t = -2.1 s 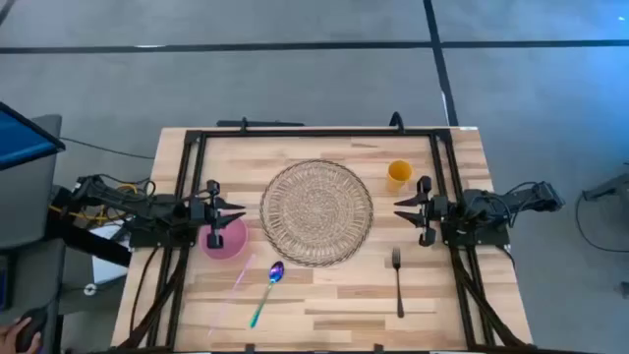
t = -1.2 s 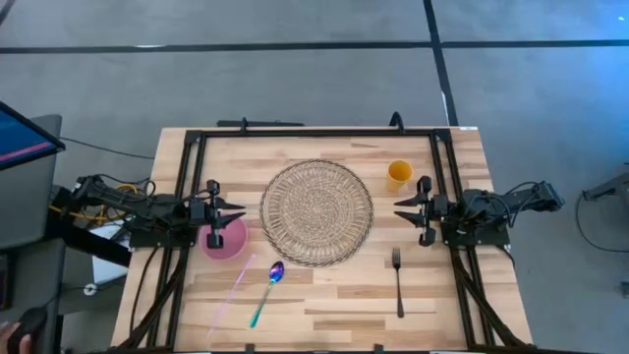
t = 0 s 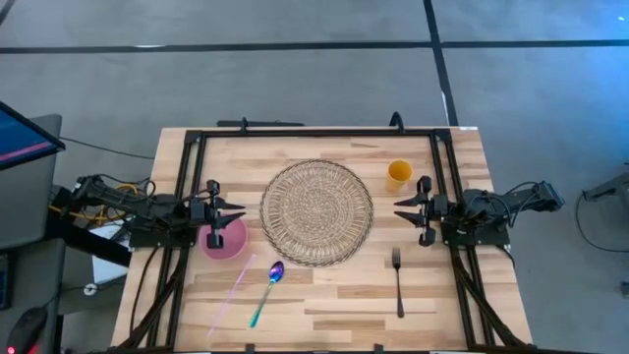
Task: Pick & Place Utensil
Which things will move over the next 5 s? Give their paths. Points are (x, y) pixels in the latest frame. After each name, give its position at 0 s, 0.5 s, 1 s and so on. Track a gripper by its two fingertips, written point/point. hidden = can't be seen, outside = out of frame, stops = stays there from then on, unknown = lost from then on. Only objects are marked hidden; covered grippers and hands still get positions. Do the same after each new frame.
robot's left gripper: (245, 208)/(246, 213) (245, 208)/(246, 213) (245, 208)/(245, 212) (245, 209)/(245, 213) (259, 209)/(259, 216) (264, 213)/(264, 226) (237, 232)/(239, 243) (231, 243)/(233, 254) (232, 246)/(234, 256) (231, 251)/(233, 261) (232, 255)/(232, 256)
robot's right gripper: (394, 212)/(394, 205) (394, 212)/(394, 205) (394, 212)/(394, 205) (394, 212)/(394, 205) (394, 211)/(394, 204) (394, 211)/(394, 203) (405, 203)/(405, 195) (383, 197)/(384, 189) (354, 198)/(356, 185) (344, 193)/(348, 177) (343, 193)/(348, 176)

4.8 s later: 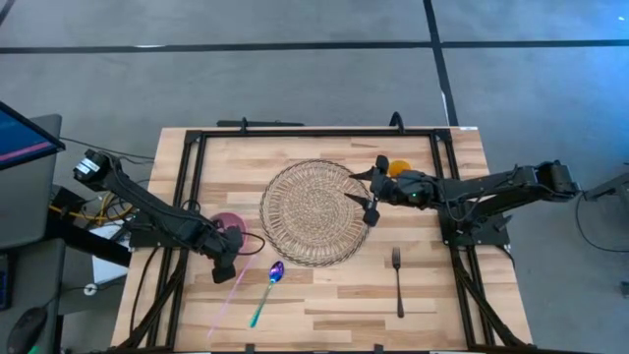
pink bowl: (225, 235) (243, 234) (280, 230) (307, 229) (312, 231) stops
robot's left gripper: (231, 253)/(232, 259) (247, 255)/(247, 255) (279, 253)/(279, 254) (306, 253)/(306, 253) (307, 253)/(307, 255) (310, 248)/(308, 257) (306, 245)/(304, 256) (275, 242)/(276, 252) (258, 258)/(260, 268) (257, 252)/(259, 262) (258, 252)/(259, 261)
robot's right gripper: (344, 193)/(348, 176) (343, 192)/(348, 176) (343, 191)/(347, 175) (343, 191)/(347, 175) (343, 191)/(347, 175) (343, 191)/(347, 175) (343, 191)/(347, 175) (343, 191)/(347, 175) (343, 191)/(347, 175) (358, 180)/(368, 167) (377, 181)/(389, 172)

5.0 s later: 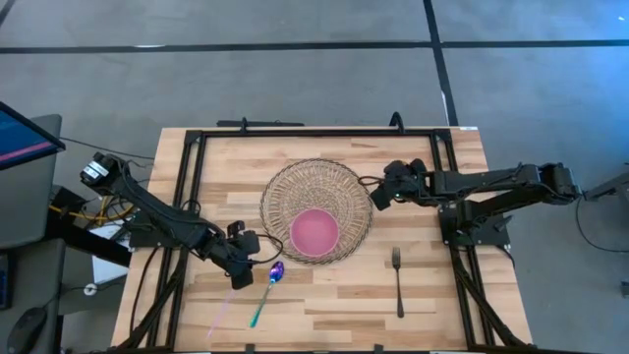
yellow cup: hidden hidden hidden (366, 174) (348, 181) (341, 185) stops
robot's left gripper: (258, 252)/(259, 261) (258, 252)/(259, 262) (258, 252)/(259, 262) (259, 252)/(260, 262) (261, 252)/(261, 262) (261, 252)/(262, 262) (261, 252)/(262, 262) (261, 252)/(262, 262) (262, 252)/(262, 262) (265, 253)/(265, 263) (272, 255)/(271, 266)
robot's right gripper: (377, 181)/(389, 172) (384, 182)/(395, 176) (388, 180)/(388, 179) (354, 182)/(354, 181) (334, 192)/(335, 191) (330, 196)/(331, 194) (333, 198)/(336, 191) (335, 199)/(340, 187) (335, 208)/(338, 196) (363, 229)/(366, 219) (383, 271)/(390, 260)

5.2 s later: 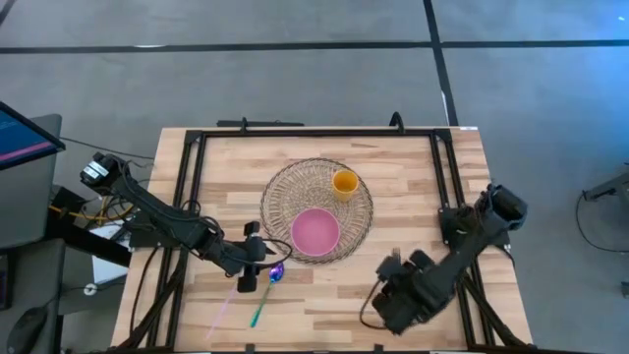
dark metal fork: (398, 281) (398, 281) (399, 281) (398, 283) (379, 280) (353, 259) (340, 241) (330, 238) stops
robot's right gripper: (389, 284)/(397, 275) (395, 287)/(403, 281) (393, 284)/(399, 280) (397, 281)/(398, 280) (378, 287)/(379, 286) (347, 261)/(347, 261) (336, 236)/(336, 235) (327, 237)/(327, 237) (324, 237)/(325, 236) (320, 236)/(322, 232) (318, 229)/(319, 224)

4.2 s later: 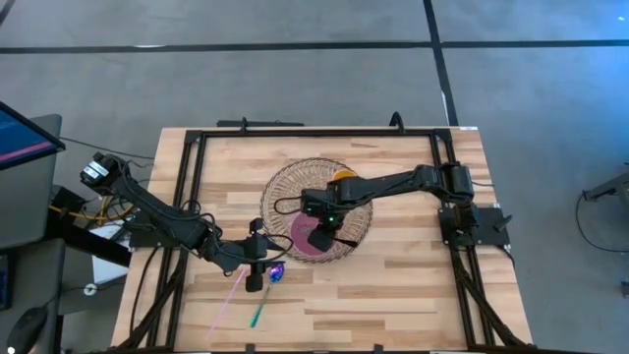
iridescent spoon: (267, 293) (267, 293) (267, 293) (267, 293) (267, 293) (267, 293) (267, 292) (267, 293) (271, 289) (277, 284) (288, 260)
robot's left gripper: (285, 250)/(285, 261) (285, 251)/(285, 262) (283, 263)/(283, 274) (286, 270)/(286, 280) (286, 275)/(287, 284) (268, 286)/(271, 294) (267, 285)/(270, 292) (269, 288)/(270, 289) (276, 281)/(276, 281) (280, 278)/(280, 278) (295, 255)/(295, 255)
robot's right gripper: (322, 238)/(325, 234) (318, 234)/(320, 230) (318, 234)/(318, 228) (326, 246)/(325, 239) (335, 241)/(334, 235) stops

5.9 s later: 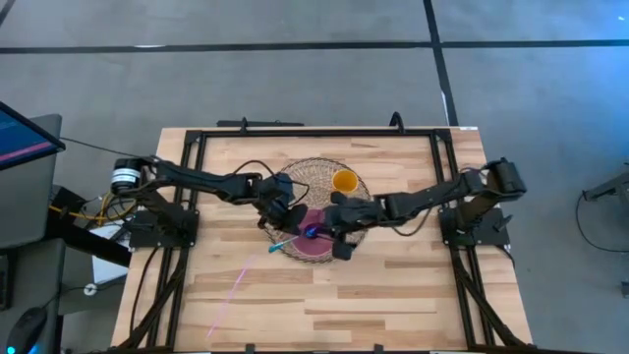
robot's left gripper: (299, 234)/(299, 234) (301, 231)/(302, 231) (302, 230)/(303, 230) (302, 230)/(305, 229) (312, 226)/(313, 226) (312, 227)/(313, 227) (298, 254)/(298, 256) (268, 280)/(268, 280) (246, 269)/(246, 270) (241, 261)/(244, 268) (241, 264)/(245, 271)
robot's right gripper: (316, 233)/(316, 232) (310, 233)/(310, 233) (310, 228)/(310, 228) (310, 228)/(310, 228) (310, 228)/(310, 228) (312, 234)/(312, 234) (319, 248)/(319, 248) (328, 262)/(328, 262) (325, 255)/(325, 255) stops

